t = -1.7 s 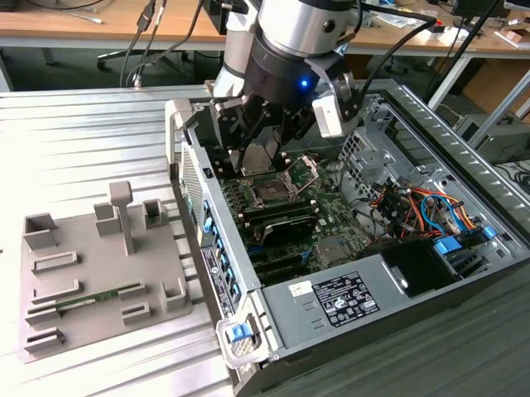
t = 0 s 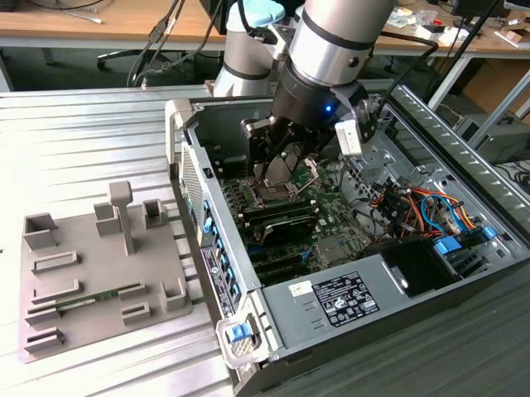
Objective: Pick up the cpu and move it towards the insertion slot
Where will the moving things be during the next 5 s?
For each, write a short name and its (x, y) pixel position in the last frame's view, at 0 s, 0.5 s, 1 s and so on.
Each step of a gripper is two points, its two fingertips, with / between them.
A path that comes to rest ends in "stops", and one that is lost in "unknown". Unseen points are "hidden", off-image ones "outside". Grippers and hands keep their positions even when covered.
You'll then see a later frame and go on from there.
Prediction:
square silver CPU: (277, 172) (287, 174) (298, 175) (306, 175) (312, 175) (315, 173) (314, 168) (311, 161) (309, 157) (307, 153) (304, 149)
gripper: (288, 170)/(261, 176) (293, 173)/(268, 178) (305, 174)/(281, 179) (313, 174)/(290, 179) (320, 174)/(297, 179) (322, 174)/(300, 179) (320, 168)/(299, 173) (318, 160)/(297, 165) (315, 156)/(294, 160) (312, 151)/(291, 155) (310, 148)/(290, 152)

